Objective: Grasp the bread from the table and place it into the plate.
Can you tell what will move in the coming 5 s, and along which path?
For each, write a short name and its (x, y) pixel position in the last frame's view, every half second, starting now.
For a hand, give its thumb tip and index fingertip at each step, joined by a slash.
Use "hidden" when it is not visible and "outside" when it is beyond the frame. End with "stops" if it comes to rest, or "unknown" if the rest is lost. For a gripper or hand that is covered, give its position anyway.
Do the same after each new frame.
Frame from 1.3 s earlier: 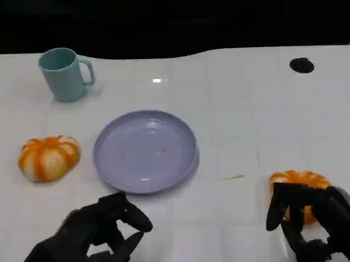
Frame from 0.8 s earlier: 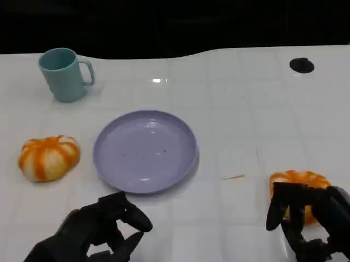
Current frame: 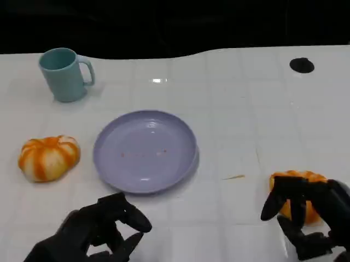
orange striped bread: (300, 197) (300, 197) (300, 197) (299, 196) (295, 189) (290, 183) (283, 171) (269, 157) (231, 149) (193, 141) (161, 137)
hand on the left: (142, 234)/(149, 229) (143, 234)/(151, 230) (145, 234)/(152, 230) (146, 235)/(153, 230) (147, 234)/(155, 230) (148, 234)/(156, 230) (149, 234)/(157, 230) (149, 235)/(158, 231) (150, 237)/(159, 233) (151, 239)/(160, 236) (152, 241)/(161, 237)
hand on the right: (278, 217)/(263, 218) (293, 225)/(269, 193) (304, 231)/(273, 172) (301, 228)/(274, 171) (291, 215)/(271, 169) (280, 202)/(268, 168) (270, 190)/(262, 163) (255, 179)/(249, 155) (218, 171)/(211, 147) (181, 163)/(174, 138) (152, 157)/(144, 130)

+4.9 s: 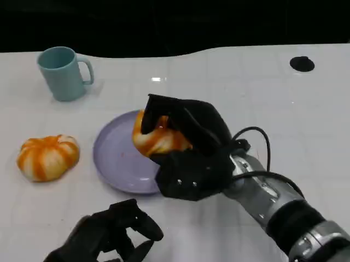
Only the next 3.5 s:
orange striped bread: (162, 135) (153, 145) (143, 154) (139, 158) stops
hand on the left: (152, 241)/(161, 237) (152, 241)/(161, 237) (151, 241)/(160, 237) (151, 242)/(160, 239) (151, 243)/(161, 239) (151, 241)/(160, 238) (148, 239)/(156, 235) (145, 238)/(153, 234)
hand on the right: (151, 157)/(144, 132) (156, 159)/(145, 124) (161, 162)/(147, 117) (183, 175)/(166, 128) (223, 190)/(206, 162) (268, 203)/(251, 203) (289, 218)/(272, 224) (286, 221)/(269, 226)

